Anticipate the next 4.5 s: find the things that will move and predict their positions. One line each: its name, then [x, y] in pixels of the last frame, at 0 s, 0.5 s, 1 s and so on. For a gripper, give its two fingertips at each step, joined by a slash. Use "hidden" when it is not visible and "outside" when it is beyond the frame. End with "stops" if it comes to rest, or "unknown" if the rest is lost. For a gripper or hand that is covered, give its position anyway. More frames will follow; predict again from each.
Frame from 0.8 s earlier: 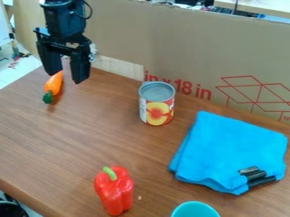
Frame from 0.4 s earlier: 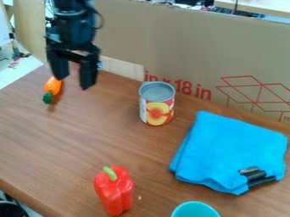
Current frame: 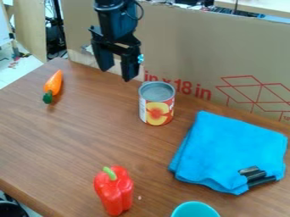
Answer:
can of peaches: [157, 103] [157, 103] [157, 103] [157, 103] [147, 107] [118, 116] [73, 128] [42, 138] [33, 140] [33, 140]
black robot gripper: [107, 68]/[129, 79] [146, 70]/[165, 80] [168, 74]/[186, 85] [174, 79]/[192, 91] [156, 84]/[174, 97] [123, 92]/[141, 106] [78, 106]/[98, 118] [46, 113]/[68, 125] [34, 96]/[58, 106] [96, 86]/[114, 100]

